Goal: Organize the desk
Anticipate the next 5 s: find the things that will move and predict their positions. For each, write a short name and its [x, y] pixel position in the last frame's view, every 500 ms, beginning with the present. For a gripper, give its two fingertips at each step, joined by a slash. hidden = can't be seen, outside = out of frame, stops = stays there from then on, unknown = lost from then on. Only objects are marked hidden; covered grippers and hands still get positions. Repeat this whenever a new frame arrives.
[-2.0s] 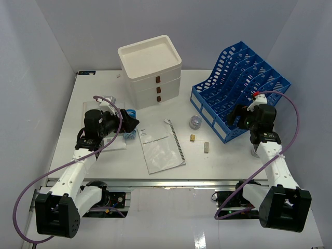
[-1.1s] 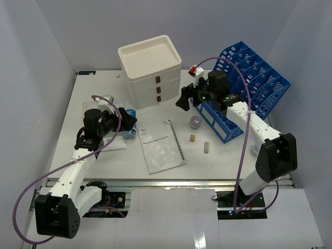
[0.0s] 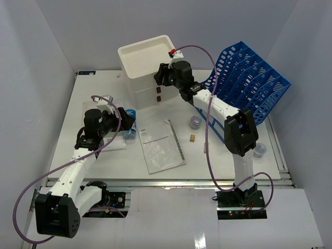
white top drawer: [153, 73] [153, 73] [154, 74] [160, 84] [161, 86] stops
blue-lidded jar: [130, 132] [130, 132] [130, 132] [130, 132] [130, 132] [130, 132] [130, 132] [131, 122] [136, 80] [175, 80] [176, 83]
robot's left gripper: [120, 119]/[134, 119] [120, 119]/[134, 119] [121, 120]/[135, 120] [122, 119]/[136, 119] [122, 124]/[136, 122] [123, 130]/[138, 128] [125, 131]/[137, 129] [121, 130]/[133, 128] [130, 81]/[143, 83] [173, 74]/[182, 82] [173, 69]/[186, 81]
robot's right gripper: [155, 77]/[163, 75] [156, 80]/[160, 79] [159, 81]/[159, 81] [169, 94]/[169, 94] [170, 96]/[170, 96] [164, 107]/[175, 100] [177, 119]/[186, 105] [193, 130]/[198, 112] [198, 135]/[201, 117] stops

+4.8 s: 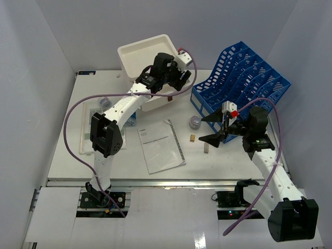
blue-lidded jar: [177, 83] [174, 84] [174, 84] [174, 84] [174, 84] [174, 84] [175, 82] [172, 80] [167, 77] [167, 79] [164, 80]
robot's left gripper: [175, 72]/[185, 82] [167, 62]/[182, 73] [116, 100]/[133, 103] [119, 127]/[135, 129] [122, 132]/[136, 133] [127, 131]/[140, 132] [139, 110]/[150, 109] [149, 83]/[160, 81] [152, 79]/[163, 75] [155, 79]/[164, 70] [158, 81]/[166, 71]
robot's right gripper: [198, 137]/[201, 119] [198, 138]/[200, 120] [188, 128]/[194, 113] [169, 74]/[183, 65] [167, 84]/[181, 76] [168, 86]/[182, 79] [167, 85]/[177, 81] [169, 72]/[177, 73] [164, 71]/[168, 73] [165, 78]/[170, 76] [162, 78]/[166, 72]

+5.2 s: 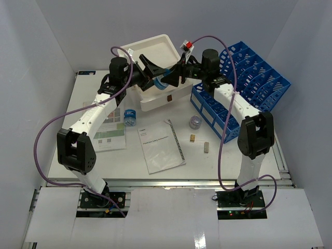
blue-lidded jar: [163, 80] [161, 81] [166, 76] [172, 78] [175, 81] [177, 83] stops
robot's left gripper: [158, 81]/[166, 71] [158, 83]/[164, 74] [160, 79]/[168, 71] [170, 79]/[183, 74] [168, 73]/[182, 69] [165, 73]/[181, 70] [95, 93]/[113, 91] [73, 132]/[90, 124] [76, 137]/[91, 128] [116, 129]/[132, 123] [121, 118]/[134, 112]
robot's right gripper: [161, 79]/[165, 73] [159, 82]/[164, 74] [168, 75]/[178, 64] [199, 81]/[213, 72] [193, 93]/[204, 83] [183, 97]/[193, 85] [139, 138]/[134, 120] [129, 131]/[126, 115] [131, 132]/[129, 116] [160, 163]/[150, 144] [186, 153]/[182, 133]

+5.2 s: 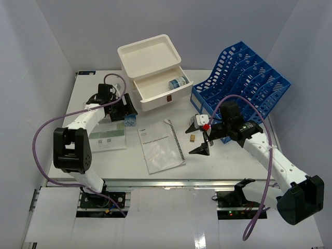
blue-lidded jar: [130, 118] [132, 117] [129, 114] [123, 107] [130, 92] [146, 85] [160, 80] [161, 87] [157, 90] [154, 93] hidden
robot's left gripper: [124, 118]/[137, 113] [126, 121]/[139, 119] [124, 121]/[136, 119] [116, 112]/[129, 109] [118, 88]/[130, 86] [141, 68]/[152, 67] [152, 78]/[162, 77] [152, 86]/[162, 87] [147, 87]/[159, 88] [146, 85]/[159, 87] [153, 85]/[159, 89]

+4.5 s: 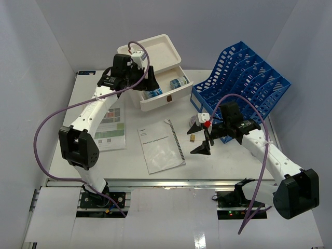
white top drawer: [162, 88] [162, 88] [162, 88] [158, 81] [152, 72] [150, 69] stops
blue-lidded jar: [154, 93] hidden hidden [148, 81] hidden hidden hidden hidden hidden hidden hidden
robot's left gripper: [146, 84]/[159, 86] [156, 88]/[161, 91] [175, 113]/[177, 116] [167, 95]/[176, 104] [156, 78]/[169, 86] [152, 87]/[166, 93] [115, 115]/[132, 117] [107, 123]/[125, 123] stops
robot's right gripper: [190, 152]/[187, 133] [191, 152]/[188, 134] [194, 144]/[193, 134] [194, 143]/[193, 133] [195, 143]/[194, 132] [195, 142]/[194, 130] [163, 110]/[171, 102] [155, 94]/[165, 91] [155, 88]/[159, 87] [159, 94]/[159, 94] [153, 92]/[165, 86]

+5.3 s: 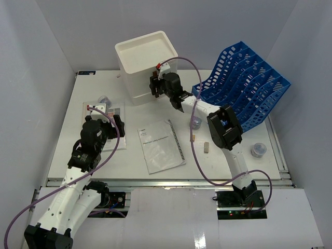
white middle drawer: [151, 78] [152, 79] [154, 83] [156, 86] stops
small clear tub of paper clips: [104, 102] [104, 102] [104, 102] [104, 102] [104, 102] [104, 102] [104, 102] [105, 103] hidden hidden [171, 82]
robot's left gripper: [105, 123]/[123, 122] [105, 123]/[123, 123] [105, 123]/[123, 123] [105, 123]/[123, 123] [108, 125]/[123, 119] [100, 111]/[111, 101] [100, 107]/[110, 100] [102, 107]/[111, 101] [151, 81]/[161, 77] [161, 79]/[171, 74] [160, 78]/[172, 72]
robot's right gripper: [150, 85]/[161, 81] [157, 86]/[157, 86] [161, 90]/[161, 90] [168, 101]/[168, 101] [161, 118]/[170, 109] [177, 130]/[180, 113] [185, 130]/[187, 113] [188, 128]/[190, 111] [191, 126]/[194, 110] [195, 124]/[198, 108] [196, 123]/[200, 107]

